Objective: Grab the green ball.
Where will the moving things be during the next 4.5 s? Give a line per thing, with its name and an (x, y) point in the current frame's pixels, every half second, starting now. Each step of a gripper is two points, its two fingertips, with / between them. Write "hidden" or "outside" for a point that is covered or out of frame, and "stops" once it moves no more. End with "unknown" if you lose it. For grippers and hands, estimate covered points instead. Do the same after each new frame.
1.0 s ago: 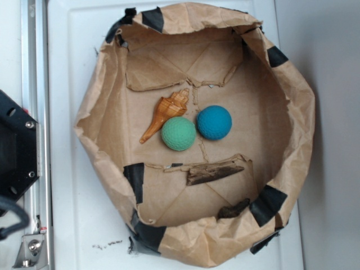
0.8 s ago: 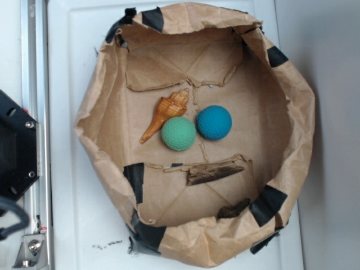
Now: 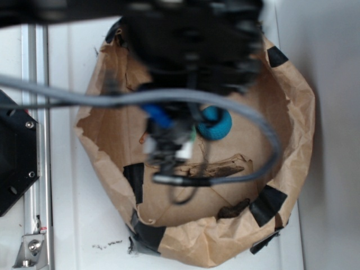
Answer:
green ball: (178, 133) hidden hidden hidden hidden hidden hidden hidden hidden (158, 96)
blue ball: (214, 123) hidden hidden (214, 123) (214, 123) (213, 122) (208, 116) (205, 119) (195, 121) (199, 117)
orange spiral seashell: (167, 113) (167, 113) hidden hidden (167, 113) (165, 112) (156, 109) (156, 109) hidden hidden
robot's right gripper: (181, 70)/(173, 146) (225, 106)/(188, 155) (208, 111)/(173, 158) (199, 119)/(168, 165) (206, 122)/(178, 166) (206, 122)/(179, 165) (198, 119)/(177, 155) (193, 124)/(179, 149) (178, 118)/(168, 145) (161, 72)/(163, 111)

